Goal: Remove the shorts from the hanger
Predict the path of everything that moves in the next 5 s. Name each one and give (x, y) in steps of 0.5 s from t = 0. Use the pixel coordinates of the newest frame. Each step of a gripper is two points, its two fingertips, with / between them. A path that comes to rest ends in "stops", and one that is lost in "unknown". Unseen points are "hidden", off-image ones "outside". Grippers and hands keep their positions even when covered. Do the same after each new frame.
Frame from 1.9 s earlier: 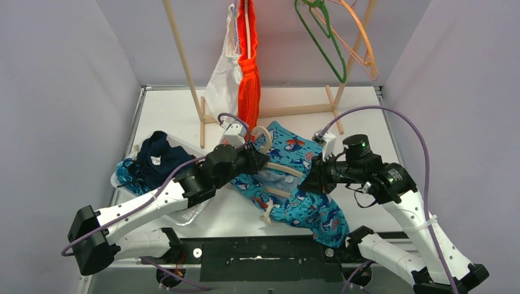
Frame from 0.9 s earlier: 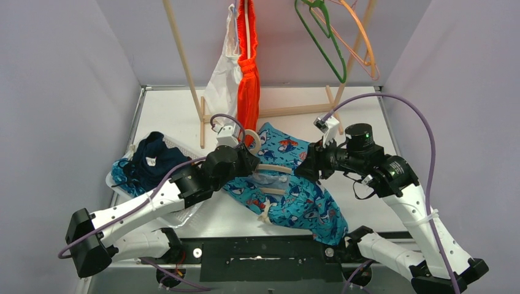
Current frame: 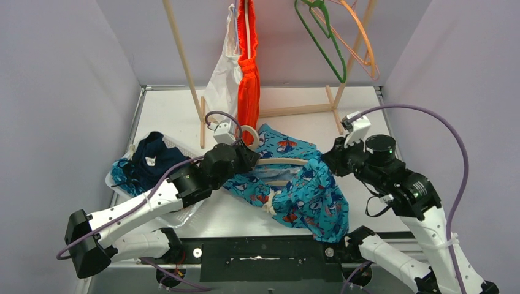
blue patterned shorts: (294, 184) (303, 180) (300, 173) (293, 183) (289, 187) (287, 187) (286, 186) stops
beige hanger: (275, 165) (283, 159) (280, 157) (283, 165) (285, 169) (288, 170) (301, 167) (314, 165) (315, 164) (305, 162) (307, 162)
robot's left gripper: (255, 154)/(256, 153) (254, 146)/(256, 145) (252, 144)/(254, 144) (254, 150)/(256, 150) (255, 153)/(257, 153) (257, 155)/(259, 154) (256, 161)/(268, 162) (246, 168)/(259, 169) (257, 167)/(271, 168) (291, 140)/(304, 140) (303, 147)/(304, 147)
robot's right gripper: (324, 154)/(325, 154) (355, 145)/(355, 145) (338, 116)/(338, 116) (325, 154)/(337, 152) (307, 157)/(323, 146) (302, 177)/(308, 172) (319, 175)/(325, 171) (337, 160)/(346, 156) (320, 176)/(327, 173) (323, 185)/(330, 182) (325, 185)/(332, 182)

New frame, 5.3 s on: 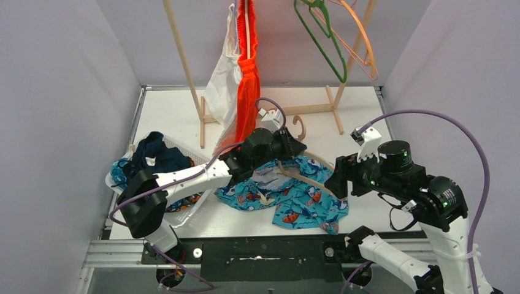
beige hanger: (309, 162) (310, 162) (316, 148) (322, 118) (321, 78) (315, 40) (315, 24) (313, 26) (305, 28) stops
robot's left gripper: (302, 146)/(304, 146) (304, 145)/(305, 145) (294, 148)/(306, 153) (282, 154)/(294, 159) (264, 164)/(277, 167) (263, 166)/(276, 169) (263, 167)/(276, 169) (263, 168)/(277, 170) (263, 168)/(276, 170) (257, 178)/(271, 178) (250, 195)/(264, 192)
robot's right gripper: (326, 182)/(343, 176) (340, 184)/(341, 183) (350, 162)/(351, 162) (352, 143)/(353, 142) (349, 103)/(350, 102) (337, 73)/(338, 73) (338, 52)/(340, 52) (327, 55)/(328, 55) (319, 65)/(340, 62) (323, 130)/(342, 130) (295, 155)/(312, 157)

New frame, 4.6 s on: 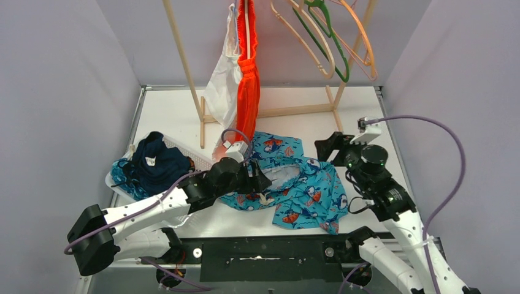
blue patterned shorts: (286, 183) (286, 183) (286, 183) (286, 183) (286, 183) (286, 183) (286, 183) (286, 183) (286, 185) (290, 186) (302, 191)
robot's left gripper: (255, 182)/(269, 182) (249, 197)/(263, 194) (261, 198)/(272, 191) (263, 193)/(273, 183) (266, 189)/(276, 178) (265, 189)/(275, 178) (265, 189)/(275, 178) (267, 183)/(276, 170) (270, 186)/(278, 175) (280, 184)/(280, 184) (300, 162)/(300, 163)
robot's right gripper: (317, 141)/(335, 142) (292, 154)/(310, 154) (298, 162)/(308, 160) (298, 173)/(298, 173) (299, 189)/(301, 188) (299, 165)/(315, 162) (299, 171)/(305, 170) (294, 187)/(294, 187) (288, 207)/(288, 207) (292, 197)/(298, 195) (334, 160)/(352, 166)

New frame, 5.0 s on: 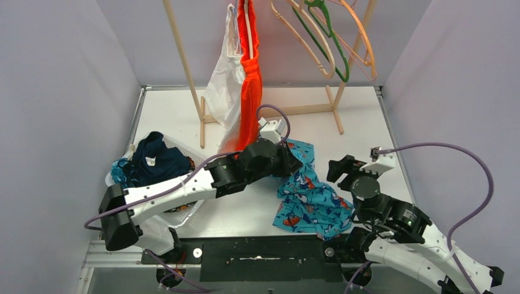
blue patterned shorts: (303, 191) (295, 188) (293, 188) (293, 188) (283, 183) (277, 173) (236, 173) (193, 164) (180, 164) (174, 169) (170, 175)
robot's left gripper: (300, 164)/(300, 164) (296, 206)/(297, 206) (295, 200)/(310, 212) (286, 200)/(303, 212) (294, 205)/(296, 206) (277, 168)/(278, 168) (227, 161)/(228, 161) (178, 129)/(179, 128) (134, 113)/(135, 112) (162, 149)/(163, 149) (174, 174)/(177, 172)
robot's right gripper: (331, 161)/(349, 166) (339, 162)/(357, 170) (347, 166)/(364, 176) (349, 169)/(366, 181) (349, 169)/(366, 181) (348, 169)/(366, 182) (339, 167)/(358, 178) (332, 164)/(352, 175) (329, 163)/(349, 173) stops

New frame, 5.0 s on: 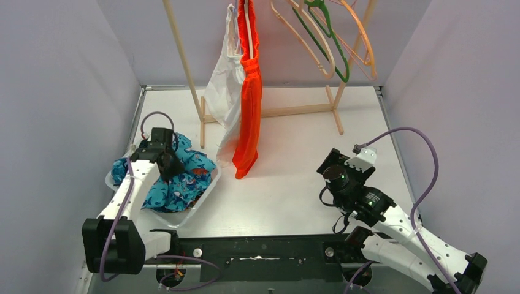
blue patterned shorts: (170, 175) (170, 176) (170, 176) (167, 180) (169, 182) (186, 171) stops
white laundry basket: (163, 179) (163, 179) (163, 179) (160, 181) (163, 183) (182, 173) stops
robot's left gripper: (175, 175)/(179, 173) (176, 175)/(188, 169) (163, 143)/(179, 134) (165, 166)/(171, 159) (176, 166)/(177, 165) (194, 154)/(198, 152) (170, 147)/(187, 137) (160, 159)/(179, 150) stops
robot's right gripper: (329, 159)/(350, 169) (328, 159)/(349, 168) (325, 160)/(347, 168) (311, 157)/(333, 160) (304, 160)/(325, 161) (297, 157)/(318, 155) (285, 154)/(307, 148) (275, 140)/(298, 132) (266, 119)/(292, 111) (256, 93)/(280, 88) (247, 84)/(273, 76)

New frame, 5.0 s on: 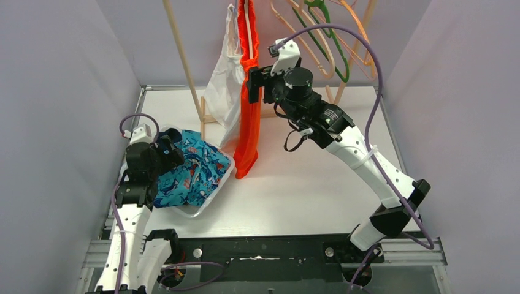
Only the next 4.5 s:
orange shorts: (249, 91) (258, 89) (261, 88) (262, 87) (266, 87) (269, 88) (274, 86) (272, 81) (267, 77) (263, 75)
white shorts: (226, 83) (233, 85) (235, 86) stops
cream hanger: (249, 24) (251, 27) (251, 28) (252, 28) (256, 26) (261, 24) (261, 25) (258, 26) (255, 25) (253, 24)
robot's right gripper: (249, 81)/(273, 75) (267, 65)/(281, 63) (264, 62)/(278, 58) (270, 61)/(272, 60) (268, 60)/(271, 59) (274, 47)/(277, 47) (284, 46)/(289, 45) (274, 67)/(289, 61) (281, 67)/(283, 66) (270, 60)/(272, 59)

